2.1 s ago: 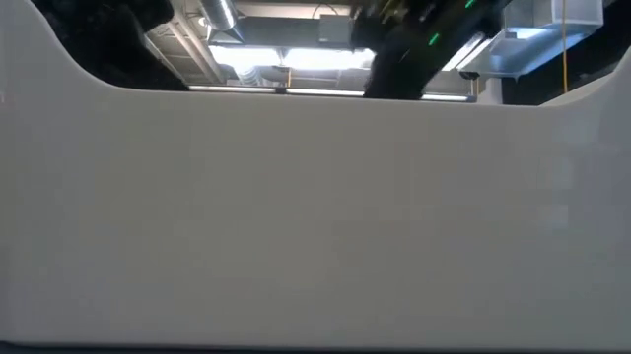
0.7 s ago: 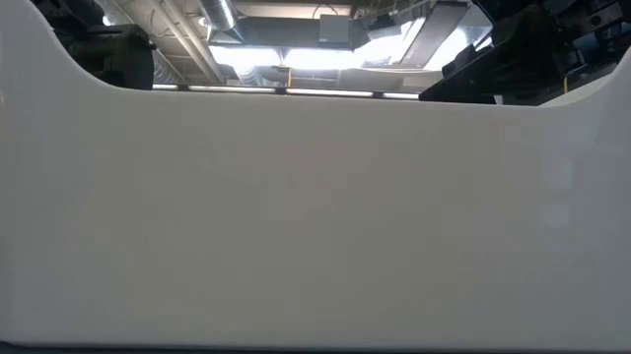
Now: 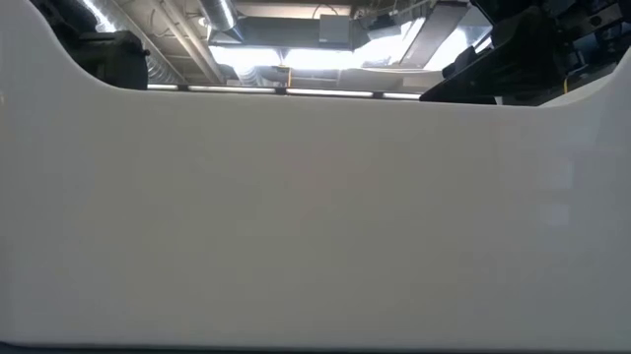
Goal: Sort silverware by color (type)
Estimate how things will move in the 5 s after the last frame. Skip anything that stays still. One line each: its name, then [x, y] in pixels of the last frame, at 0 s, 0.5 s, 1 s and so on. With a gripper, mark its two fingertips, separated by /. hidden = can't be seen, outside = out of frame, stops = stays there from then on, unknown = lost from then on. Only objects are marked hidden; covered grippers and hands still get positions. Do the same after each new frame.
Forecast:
silver metal fork: hidden hidden [246, 66] [284, 71] [343, 84] hidden hidden hidden hidden hidden hidden
left gripper: [138, 211]/[148, 208] [176, 158]/[185, 154] [215, 105]/[222, 99] [266, 89]/[274, 83] [336, 110]/[345, 102] [334, 160]/[344, 155] [291, 171]/[321, 163] [215, 137]/[247, 125] [162, 149]/[195, 137] [123, 192]/[158, 182] [123, 206]/[148, 200]
right gripper: [405, 109]/[440, 124] [407, 113]/[441, 127] [408, 116]/[441, 131] [410, 118]/[443, 133] [410, 118]/[443, 133] [413, 120]/[445, 134] [415, 121]/[448, 136] [413, 120]/[446, 135] [411, 120]/[444, 134] [409, 119]/[442, 134] [414, 121]/[447, 136]

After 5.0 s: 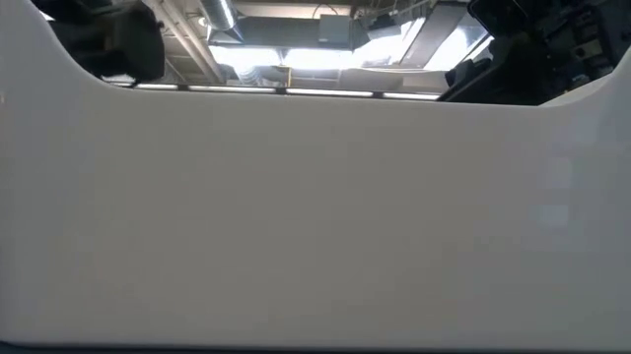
left gripper: [123, 206]/[148, 200] [133, 206]/[141, 203] [133, 94]/[145, 89] outside [247, 79]/[263, 71] [255, 138]/[277, 130] [240, 150]/[280, 141] [225, 156]/[269, 147] [214, 146]/[254, 136] outside outside
right gripper: [414, 121]/[447, 136] [414, 121]/[447, 136] [479, 93]/[508, 105] [533, 115]/[558, 126] [557, 146]/[582, 156] [545, 167]/[569, 176] [514, 192]/[539, 197] [488, 208]/[513, 213] [483, 214]/[495, 217] [479, 157]/[489, 157] [474, 85]/[486, 82]

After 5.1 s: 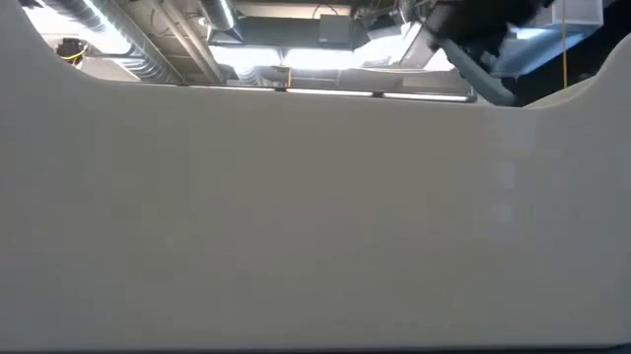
teal plastic utensil: [478, 77] [422, 42] hidden hidden hidden hidden hidden hidden hidden hidden hidden
left gripper: outside [114, 28]/[127, 20] [121, 27]/[134, 19] [136, 37]/[148, 29] [164, 89]/[177, 84] [176, 142]/[201, 137] [177, 187]/[212, 182] [173, 208]/[199, 204] [173, 216]/[182, 213] [175, 200]/[184, 197] [183, 173]/[191, 170]
right gripper: [473, 71]/[485, 67] [417, 80]/[430, 74] [377, 99]/[406, 103] [374, 100]/[420, 112] [480, 82]/[510, 71] [511, 140]/[539, 147] [503, 177]/[532, 185] [488, 187]/[518, 195] [488, 187]/[518, 195] [480, 160]/[509, 168] [479, 127]/[508, 140]

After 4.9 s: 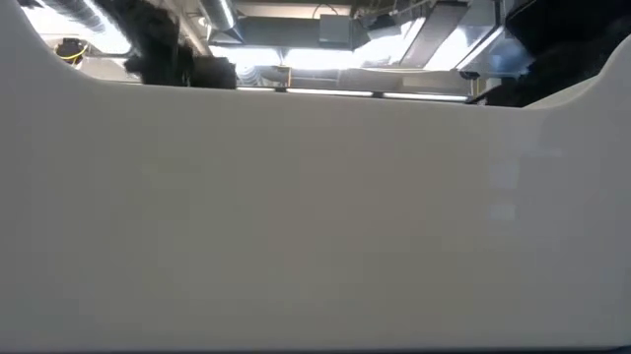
teal plastic utensil: hidden hidden [237, 14] [222, 37] hidden hidden hidden hidden hidden hidden hidden
left gripper: [177, 187]/[185, 184] [204, 110]/[213, 105] [220, 20]/[232, 12] [227, 33]/[241, 25] [267, 105]/[297, 98] [257, 99]/[310, 103] [233, 69]/[308, 86] [217, 53]/[308, 76] [214, 56]/[308, 78] outside outside
right gripper: [473, 138]/[503, 148] [504, 105]/[528, 122] [530, 138]/[555, 148] [544, 142]/[569, 152] [563, 147]/[586, 156] outside outside outside outside outside outside

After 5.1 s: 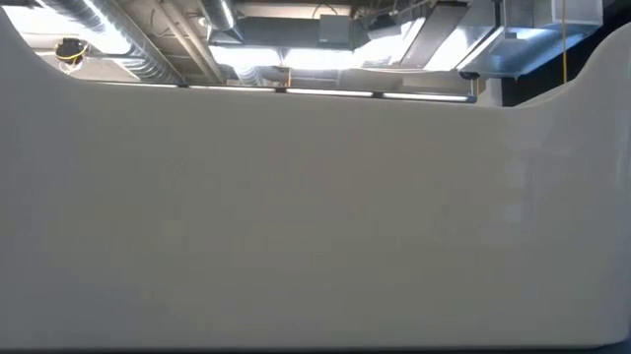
white plastic bin: [300, 213] [300, 213] [300, 213] [300, 213] [300, 213] [300, 213] [300, 213] [306, 213] [313, 213] stops
silver metal spoon: hidden hidden hidden hidden hidden hidden hidden hidden [126, 43] [221, 48] [337, 53]
left gripper: outside outside [82, 8]/[93, 4] [59, 7]/[69, 3] outside outside outside outside [59, 54]/[71, 47] [176, 59]/[186, 53] [322, 91]/[331, 85]
right gripper: outside outside [393, 67]/[419, 67] [381, 77]/[420, 96] [456, 54]/[481, 83] [511, 103]/[536, 122] [566, 152]/[590, 161] [566, 162]/[591, 169] [553, 162]/[577, 169] [552, 156]/[576, 164] [559, 160]/[583, 168]

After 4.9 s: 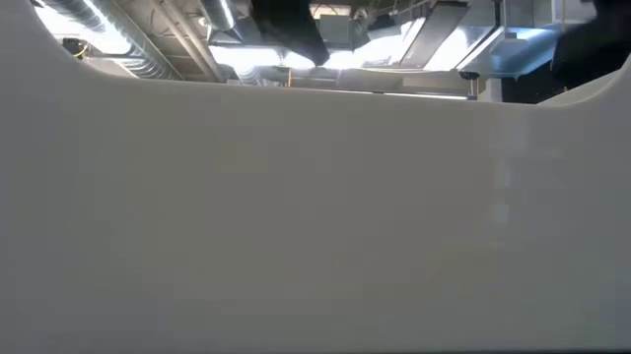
silver metal utensil: hidden hidden hidden hidden hidden hidden hidden hidden hidden [339, 67] [369, 110]
left gripper: [318, 66]/[327, 59] [329, 150]/[342, 145] [311, 163]/[343, 155] [246, 143]/[276, 136] [206, 179]/[236, 174] [196, 206]/[223, 202] [212, 216]/[231, 211] [212, 214]/[221, 210] [240, 157]/[248, 152] [317, 86]/[325, 81] [347, 133]/[356, 127]
right gripper: [557, 148]/[582, 157] [562, 187]/[587, 192] stops

